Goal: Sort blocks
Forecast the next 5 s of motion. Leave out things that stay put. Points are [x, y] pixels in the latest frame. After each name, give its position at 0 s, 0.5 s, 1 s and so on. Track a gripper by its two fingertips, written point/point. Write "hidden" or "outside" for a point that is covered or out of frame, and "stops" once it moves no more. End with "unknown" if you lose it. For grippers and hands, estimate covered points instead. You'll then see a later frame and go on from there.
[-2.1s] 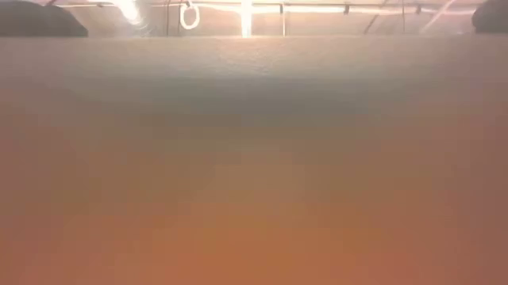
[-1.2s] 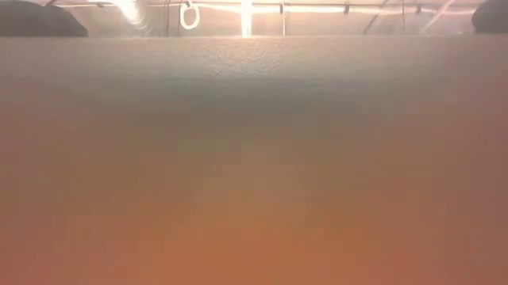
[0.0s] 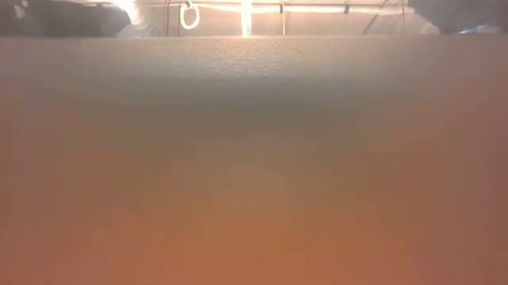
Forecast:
right gripper: outside outside outside outside outside outside outside outside outside [342, 39]/[375, 38] [303, 28]/[341, 24]

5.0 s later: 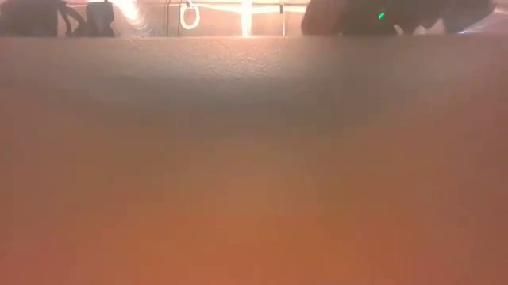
red block: hidden [306, 241] [248, 253] stops
right gripper: [303, 28]/[341, 24] [287, 2]/[371, 14] [298, 31]/[385, 33] [326, 23]/[377, 32] [355, 16]/[369, 32] [358, 12]/[357, 32] [358, 11]/[354, 33] [357, 12]/[353, 33] [353, 13]/[350, 33] [346, 15]/[345, 33] [334, 32]/[349, 48]

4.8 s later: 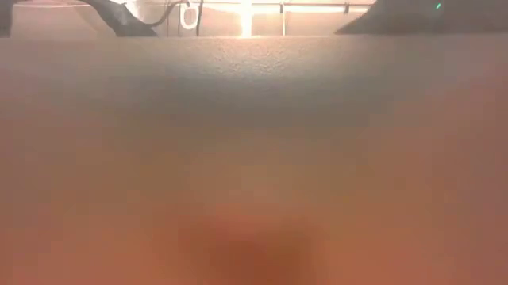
right gripper: [334, 32]/[349, 48] outside outside outside outside outside outside outside outside [279, 32]/[317, 51] [278, 28]/[328, 44]

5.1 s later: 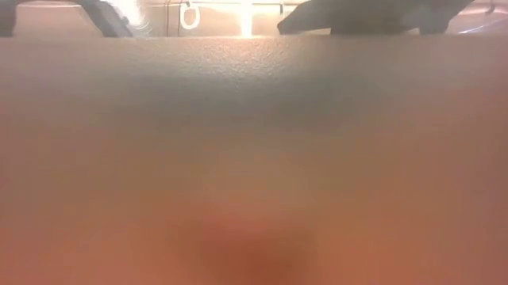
red block: [248, 253] [248, 253] [248, 253] [248, 253] [248, 253] [248, 253] [248, 247] [248, 241] stops
red block: hidden hidden hidden hidden [136, 9] [167, 104] [154, 217] [119, 244] stops
left gripper: outside outside outside [127, 51]/[163, 51] [123, 35]/[163, 33] [92, 20]/[156, 16] [112, 23]/[164, 21] [125, 30]/[157, 21] [90, 28]/[135, 12] [64, 15]/[128, 4] [59, 14]/[130, 3]
right gripper: [278, 27]/[329, 44] [278, 28]/[329, 44] [280, 16]/[318, 35] [288, 7]/[328, 32] [304, 2]/[349, 28] [312, 3]/[356, 29] outside outside outside outside outside

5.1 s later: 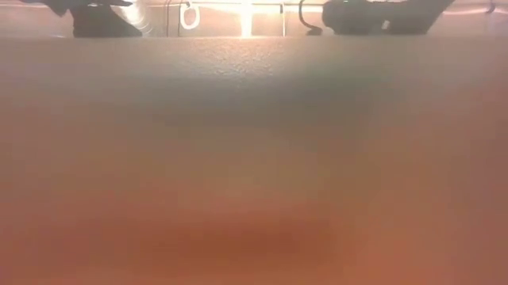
left gripper: [60, 14]/[132, 3] [60, 11]/[135, 2] [48, 19]/[124, 7] [27, 25]/[101, 13] [20, 16]/[91, 11] outside outside outside outside [56, 30]/[96, 29] [175, 44]/[218, 36]
right gripper: outside outside outside outside outside outside [317, 48]/[349, 55] [316, 45]/[349, 54] [315, 41]/[349, 53] [312, 37]/[348, 51] [306, 34]/[341, 48]

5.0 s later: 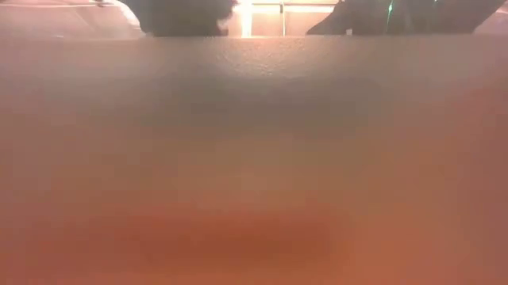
left gripper: [175, 44]/[218, 36] [179, 48]/[226, 44] [123, 51]/[167, 51] outside outside outside outside outside outside outside outside
right gripper: [306, 34]/[341, 48] [310, 23]/[333, 35] [364, 2]/[357, 34] outside outside outside outside outside outside outside outside

